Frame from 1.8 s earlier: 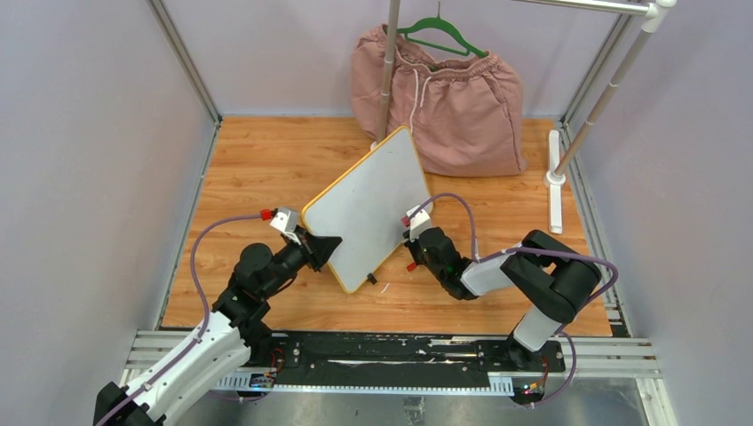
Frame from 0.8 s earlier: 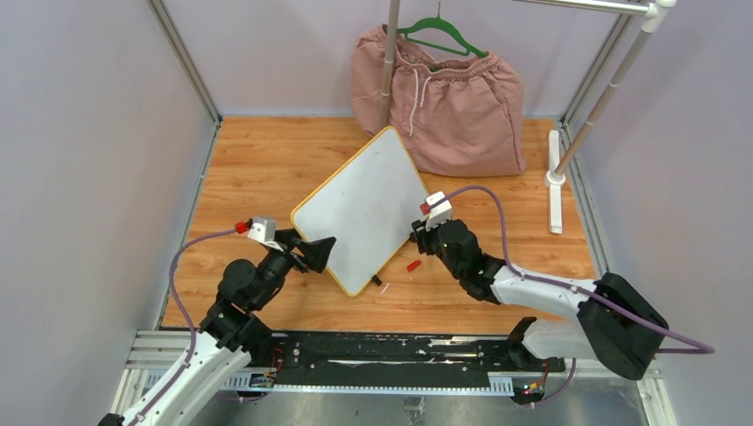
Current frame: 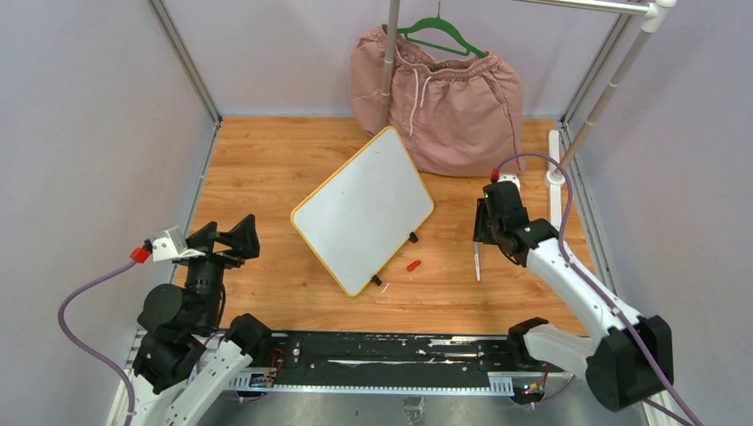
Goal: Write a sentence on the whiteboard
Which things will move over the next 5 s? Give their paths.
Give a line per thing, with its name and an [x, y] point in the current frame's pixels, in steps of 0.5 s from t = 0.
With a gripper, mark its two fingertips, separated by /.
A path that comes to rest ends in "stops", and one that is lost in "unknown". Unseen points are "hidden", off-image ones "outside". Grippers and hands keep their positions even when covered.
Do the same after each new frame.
white marker with red end: [476, 258] [476, 258] [476, 258] [475, 255] [475, 248] [458, 219] [432, 190] [411, 191] [393, 201] [382, 192] [380, 191]
robot's left gripper: [214, 221]/[250, 212] [209, 226]/[249, 219] [209, 225]/[249, 219] [209, 224]/[248, 218] [196, 214]/[224, 213] [331, 180]/[347, 196] [347, 177]/[354, 207] [350, 186]/[355, 223] [360, 186]/[364, 220] [372, 199]/[372, 220] [373, 212]/[373, 214]
robot's right gripper: [478, 231]/[492, 232] [469, 243]/[483, 243] [472, 249]/[481, 249] [476, 252]/[476, 252] [475, 237]/[476, 237] [464, 210]/[464, 210] [437, 170]/[437, 170] [413, 185]/[413, 184] [395, 188]/[395, 188] [381, 186]/[381, 186] [379, 186]/[379, 185]

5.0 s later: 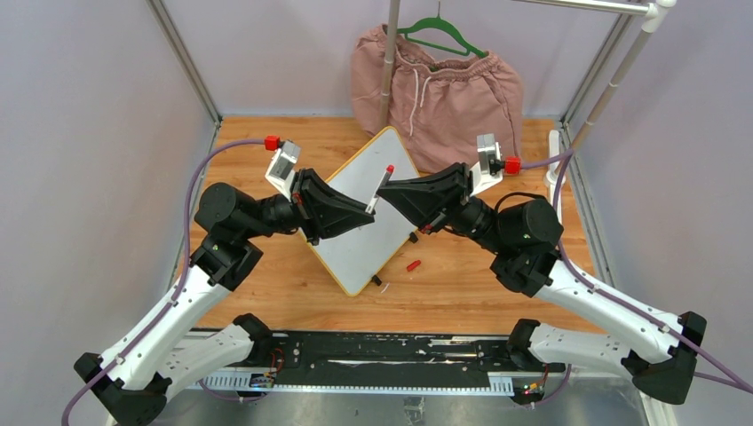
white marker with red end: [380, 191] [385, 200] [388, 208] [388, 206] [387, 202] [391, 210] [395, 217] [393, 220] [394, 218] [384, 220] [378, 217]
robot's left gripper: [373, 213]/[373, 214] [373, 222]/[372, 223] [377, 230]/[377, 231] [377, 230]/[377, 231] [377, 229]/[377, 230] [335, 205]/[348, 239] [296, 228]/[318, 230] [288, 229]/[312, 230] [311, 195]/[328, 226] [358, 213]/[358, 245] [362, 231]/[360, 250]
robot's right gripper: [379, 186]/[379, 186] [387, 217]/[396, 187] [374, 228]/[385, 207] [372, 221]/[378, 208] [370, 214]/[371, 211] [402, 218]/[404, 215] [394, 223]/[396, 220] [386, 217]/[388, 214] [386, 214]/[387, 211] [365, 227]/[365, 224] [358, 224]/[358, 220]

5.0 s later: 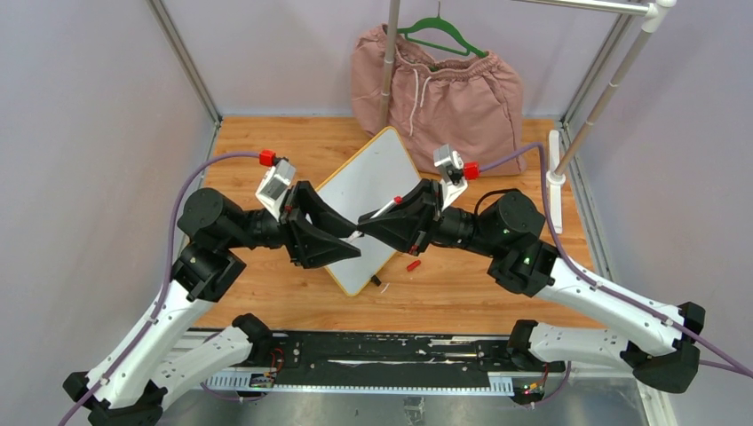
white marker with red end: [378, 217] [379, 218] [382, 224] [384, 225] [398, 230] [402, 233] [385, 226] [379, 220] [362, 221] [348, 229] [345, 224]
robot's left gripper: [362, 232]/[360, 249] [363, 239]/[363, 241] [366, 243]/[366, 245] [366, 244]/[366, 245] [339, 222]/[352, 254] [271, 236]/[296, 236] [305, 238]/[317, 236] [309, 234]/[314, 233] stops
robot's right gripper: [358, 223]/[358, 220] [359, 226]/[360, 220] [368, 239]/[373, 216] [357, 232]/[360, 223] [381, 230]/[382, 228] [387, 230]/[389, 228] [369, 224]/[370, 222] [364, 218]/[365, 216] [345, 220]/[346, 218] [330, 226]/[331, 224] [329, 220]/[330, 217]

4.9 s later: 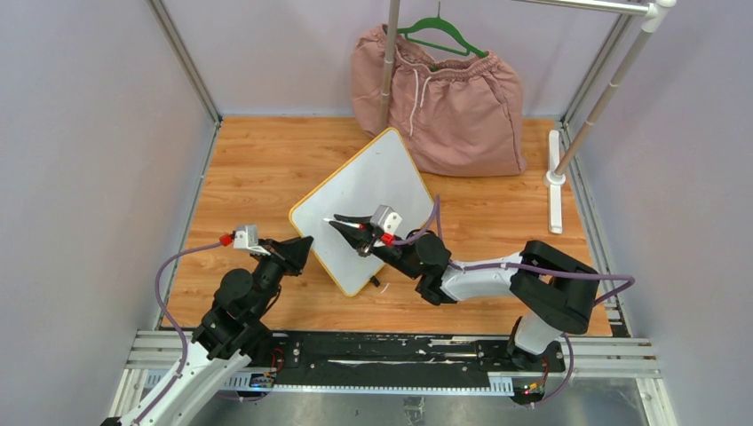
white marker with red end: [346, 224] [340, 226] [340, 228] [345, 231] [350, 224] [349, 222] [348, 226] [352, 233] stops
robot's right gripper: [330, 219]/[331, 217] [324, 223]/[325, 221] [323, 225]/[325, 222] [331, 227]/[333, 225] [335, 219]/[336, 217] [333, 217]/[334, 215] [333, 222]/[334, 220] [336, 231]/[338, 229] stops

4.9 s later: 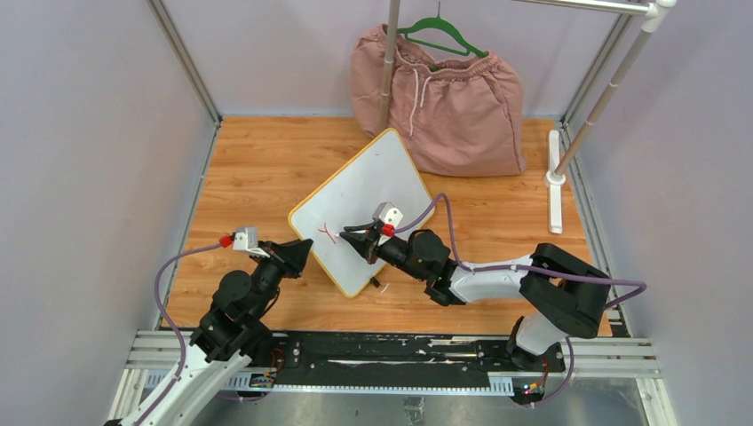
white marker with red end: [355, 233] [358, 233] [359, 230] [355, 226] [356, 231] [361, 227] [362, 220] [361, 219] [366, 225] [368, 218] [365, 213]
robot's right gripper: [341, 231]/[342, 229] [342, 232]/[344, 231] [347, 226]/[348, 224] [341, 224]/[342, 222] [341, 229]/[342, 228] [347, 224]/[349, 222] [349, 217]/[350, 216] [347, 217]/[348, 216] [352, 224]/[353, 222] [354, 215]/[355, 213] [351, 210]/[352, 208]

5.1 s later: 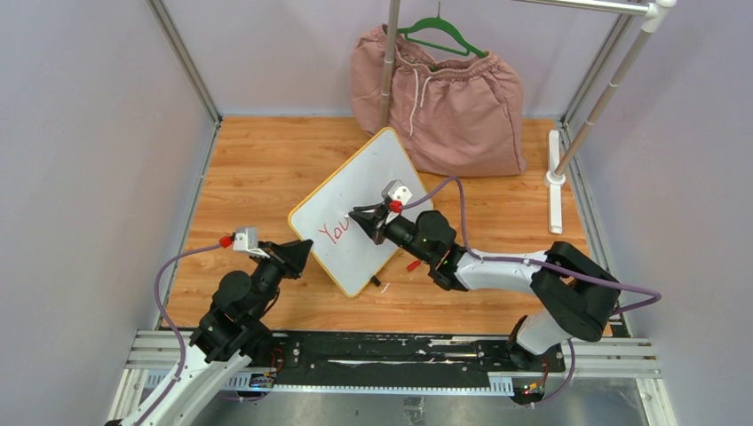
white marker with red end: [365, 212] [374, 221] [383, 202] [377, 206] [371, 211] [377, 211] stops
robot's right gripper: [351, 210]/[352, 209] [360, 220]/[362, 218] [369, 199]/[370, 198] [360, 199]/[362, 197] [355, 209]/[357, 207] [364, 210]/[365, 209] [369, 206]/[370, 205] stops

